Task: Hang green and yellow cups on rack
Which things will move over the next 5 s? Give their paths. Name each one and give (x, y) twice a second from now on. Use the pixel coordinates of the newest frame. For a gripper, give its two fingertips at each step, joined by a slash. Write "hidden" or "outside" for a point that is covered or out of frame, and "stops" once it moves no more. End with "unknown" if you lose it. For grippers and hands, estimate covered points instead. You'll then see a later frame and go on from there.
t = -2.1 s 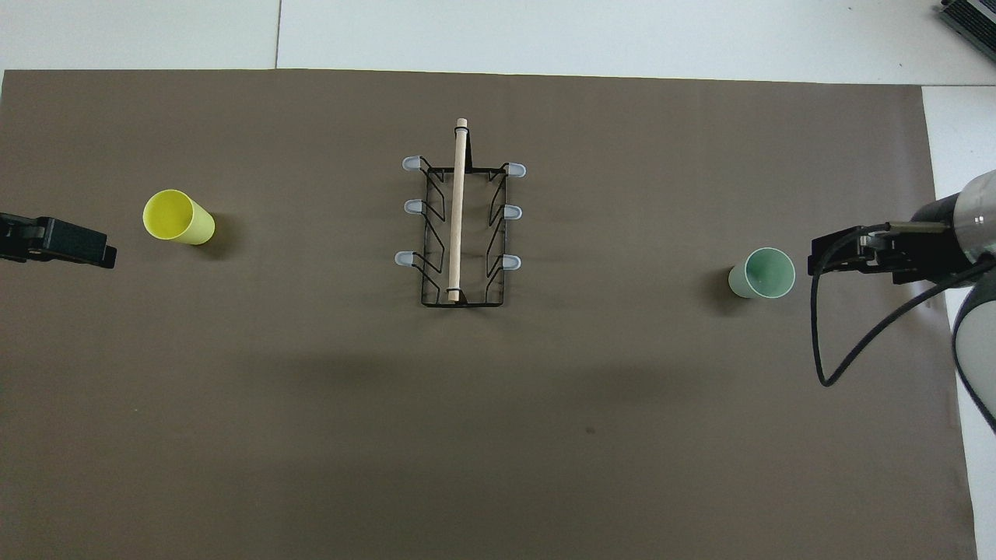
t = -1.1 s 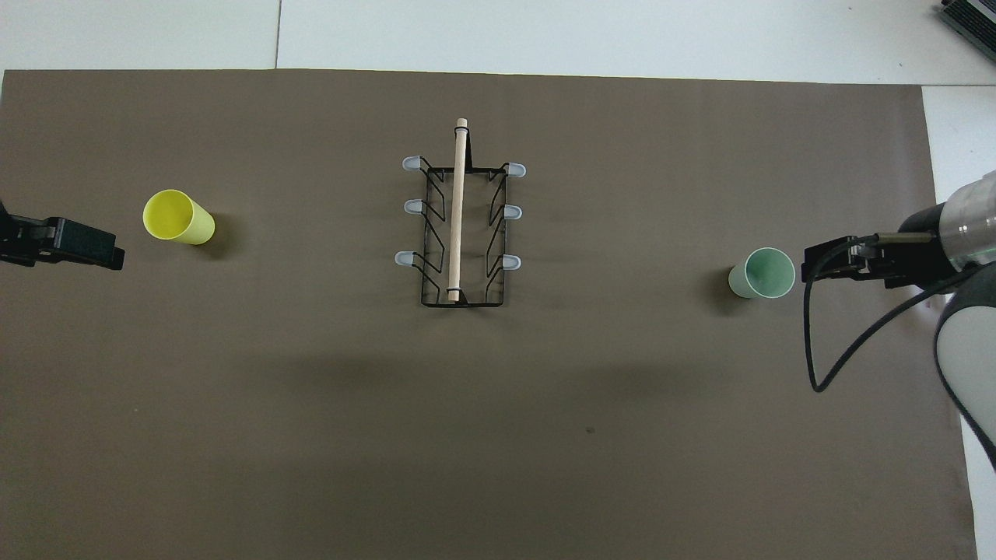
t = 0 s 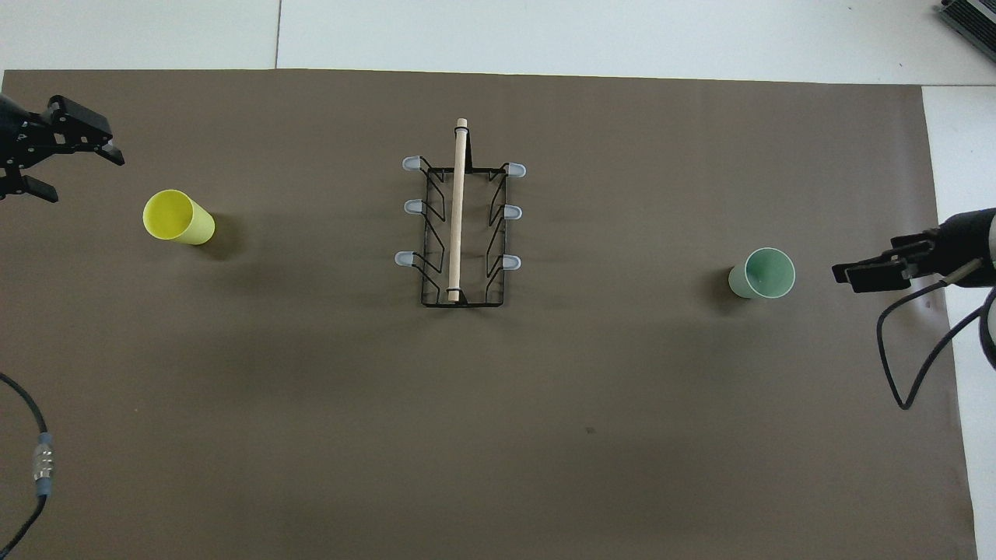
yellow cup: (179, 218) (179, 218) (179, 218) (179, 218) (179, 218) (179, 218) (180, 217) (182, 216) (181, 214) (156, 201) (124, 183)
robot's left gripper: (115, 157)/(54, 194) (119, 125)/(93, 182) (118, 134)/(107, 189) (129, 150)/(124, 204) (140, 185)/(144, 238) (162, 196)/(176, 245) (183, 200)/(202, 246) (181, 198)/(202, 246) (195, 205)/(210, 238) (162, 170)/(181, 208) (132, 149)/(149, 197)
robot's right gripper: (895, 246)/(839, 272) (907, 252)/(844, 284) (820, 199)/(772, 243) (740, 214)/(716, 266) (742, 236)/(733, 290) (739, 246)/(742, 301) (741, 247)/(752, 300) (753, 246)/(767, 298) (761, 251)/(767, 289) (749, 231)/(739, 271) (715, 245)/(692, 282)

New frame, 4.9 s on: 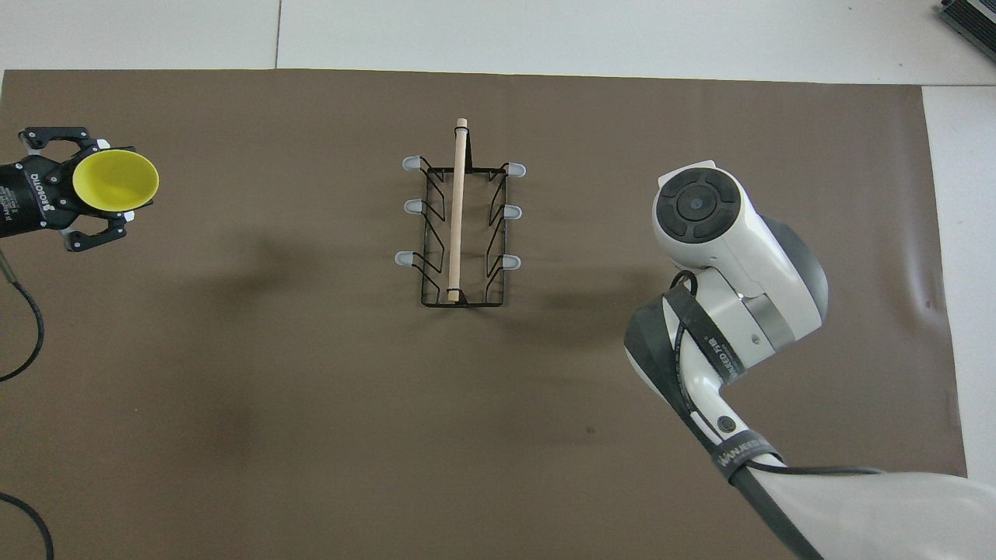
yellow cup: (117, 182) (169, 189) (247, 191) (302, 185) (326, 196) (359, 232) (370, 245) (378, 243) (390, 243) (413, 263) (416, 264)
pale green cup: hidden (635, 249) (600, 230) (602, 210) (600, 218) (575, 238) (548, 239) (530, 243) (516, 248) (507, 251) (505, 258)
robot's left gripper: (128, 150)/(146, 197) (174, 152)/(172, 202) (250, 150)/(226, 193) (305, 146)/(270, 181) (349, 167)/(312, 197) (373, 202)/(337, 230) (380, 214)/(344, 241) (384, 206)/(350, 234) (392, 212)/(358, 239) (407, 218)/(358, 256) (394, 204)/(341, 243)
robot's right gripper: (726, 243)/(704, 280) (654, 237)/(626, 273) (605, 217)/(577, 251) (601, 195)/(572, 228) (601, 200)/(572, 232) (571, 215)/(541, 244) (539, 216)/(508, 245) (530, 218)/(500, 250) (514, 224)/(485, 257) (506, 225)/(479, 259) (505, 233)/(479, 266)

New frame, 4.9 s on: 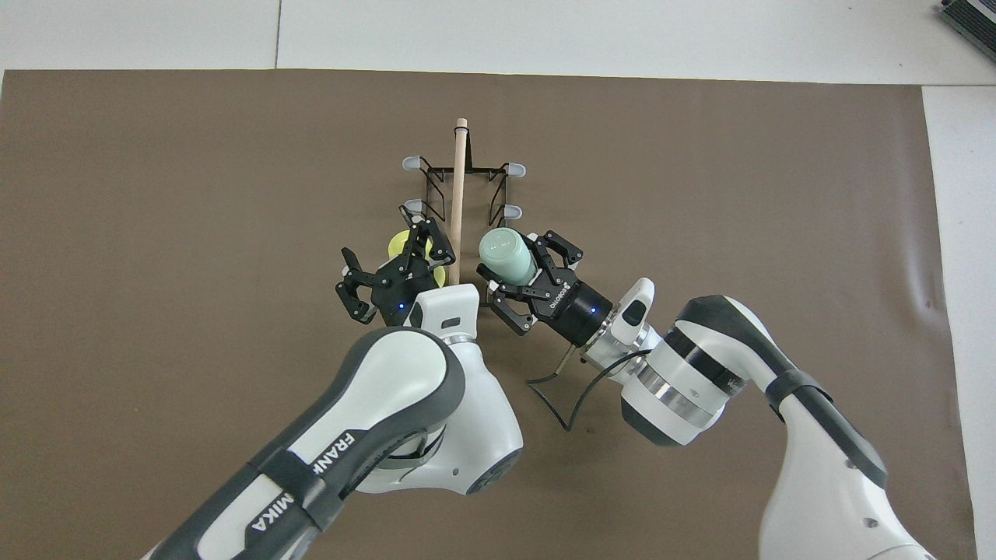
robot's left gripper: (399, 209)/(347, 248) (347, 168)/(283, 195) (310, 146)/(241, 166) (257, 134)/(180, 142) (185, 164)/(107, 172) (119, 207)/(37, 203) (121, 233)/(41, 223) (123, 253)/(42, 239) (131, 256)/(50, 241) (122, 256)/(41, 243) (122, 260)/(41, 246)
robot's right gripper: (505, 232)/(479, 265) (510, 236)/(478, 276) (515, 226)/(478, 272) (570, 202)/(525, 252) (657, 165)/(624, 226) (701, 167)/(680, 230) (757, 167)/(721, 222) (846, 191)/(782, 229) (901, 242)/(818, 252) (918, 268)/(833, 269) (921, 271)/(836, 272)

